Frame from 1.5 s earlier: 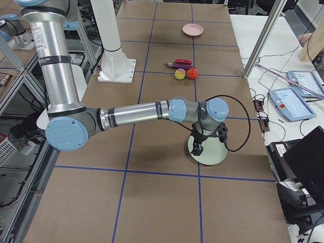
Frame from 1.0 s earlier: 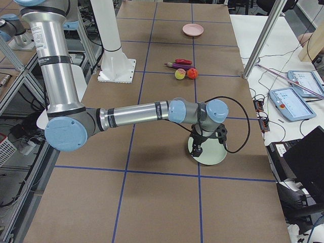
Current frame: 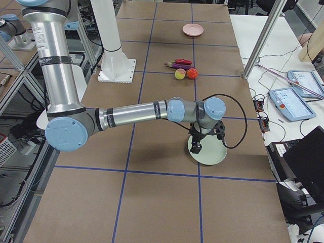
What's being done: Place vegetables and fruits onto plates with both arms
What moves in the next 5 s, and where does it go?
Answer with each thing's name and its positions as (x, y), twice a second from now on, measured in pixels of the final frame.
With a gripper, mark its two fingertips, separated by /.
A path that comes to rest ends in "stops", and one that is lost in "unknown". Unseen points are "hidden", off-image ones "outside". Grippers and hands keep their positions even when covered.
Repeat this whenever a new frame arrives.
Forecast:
red chili pepper: (183, 62) (183, 62) (183, 62) (183, 62) (183, 62) (183, 62) (184, 61) (186, 57) (196, 42) (205, 28) (203, 28)
robot's left gripper: outside/(183, 0) (185, 11)/(186, 14) (186, 29)/(187, 32) (185, 44)/(187, 49) (182, 53)/(184, 59) (182, 57)/(183, 62) (181, 60)/(182, 64) (185, 58)/(185, 59) (196, 41)/(197, 43) (203, 27)/(203, 29) (201, 25)/(202, 27)
robot's right gripper: (190, 134)/(192, 150) (188, 123)/(189, 139) (187, 119)/(189, 134) (187, 119)/(189, 133) (186, 117)/(189, 132) (186, 117)/(188, 132) (185, 117)/(188, 132) (186, 116)/(189, 130) (192, 103)/(196, 117) (192, 86)/(196, 98) (191, 76)/(193, 87)

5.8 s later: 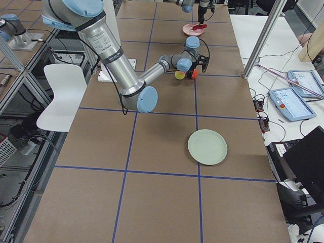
red pomegranate: (192, 73) (192, 73) (192, 73) (193, 73) (198, 70) (202, 68) (209, 77) (219, 97) (213, 115) (205, 133) (198, 150)
robot's left gripper: (199, 23)/(199, 27) (198, 21)/(200, 27) (198, 21)/(200, 26) (198, 21)/(200, 26) (198, 21)/(200, 26) (197, 25)/(199, 30) (189, 40)/(191, 44) (181, 51)/(183, 56) (178, 58)/(178, 63) (176, 60)/(176, 66) (178, 62)/(175, 68)
robot's right gripper: (194, 68)/(191, 78) (195, 66)/(190, 76) (195, 66)/(190, 75) (197, 69)/(191, 78) (196, 69)/(190, 78) (199, 66)/(194, 74) (214, 68)/(209, 77) (222, 91)/(220, 101) (214, 121)/(214, 132) (203, 139)/(204, 150) (199, 143)/(200, 155)

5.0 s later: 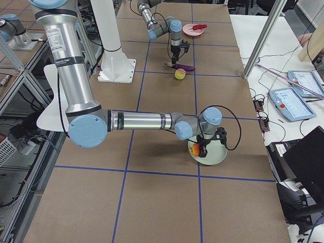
purple eggplant: (181, 66) (181, 68) (181, 68) (184, 57) (187, 47) (190, 36) (190, 31) stops
robot's left gripper: (178, 62)/(175, 68) (180, 66)/(178, 71) (181, 67)/(179, 70) (182, 65)/(181, 68) (190, 50)/(189, 52) (190, 36)/(190, 38) (188, 30)/(189, 32) (189, 28)/(190, 30) (190, 26)/(191, 31) (191, 24)/(192, 31) (191, 24)/(192, 31)
robot's right gripper: (199, 143)/(200, 155) (201, 139)/(203, 153) (202, 137)/(204, 151) (204, 126)/(206, 140) (200, 98)/(199, 111) (193, 82)/(189, 94) (189, 80)/(185, 91) (188, 80)/(185, 91) (186, 80)/(183, 91) (180, 73)/(175, 82) (178, 68)/(172, 77)

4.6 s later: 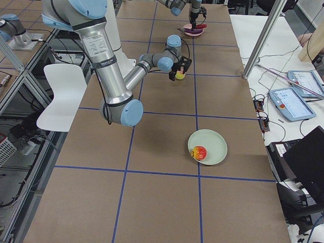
yellow-pink peach: (180, 74) (180, 74) (180, 74) (180, 74) (180, 74) (181, 73) (181, 72) (188, 78) (201, 90) (209, 108) (210, 131)
robot's right gripper: (179, 71)/(174, 81) (179, 67)/(173, 77) (183, 67)/(176, 76) (184, 68)/(176, 77) (184, 70)/(177, 78) (183, 69)/(176, 78) (183, 70)/(177, 77) (193, 65)/(186, 73) (206, 77)/(200, 85) (211, 102)/(208, 113) (210, 126)/(211, 137)

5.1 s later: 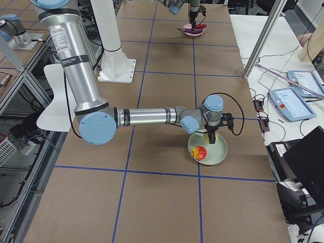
yellow-pink peach: (210, 137) (210, 140) (210, 143) stops
robot's left gripper: (191, 24)/(192, 31) (191, 24)/(192, 31) (190, 24)/(192, 30) (187, 21)/(187, 27) (187, 12)/(187, 16) outside/(184, 3) outside outside outside outside outside/(181, 1)
robot's right gripper: (210, 130)/(211, 141) (209, 133)/(211, 145) (210, 129)/(212, 143) (213, 127)/(215, 142) (212, 132)/(215, 148) (205, 136)/(207, 153) (190, 141)/(192, 158) (184, 142)/(185, 159) (179, 142)/(180, 159) stops

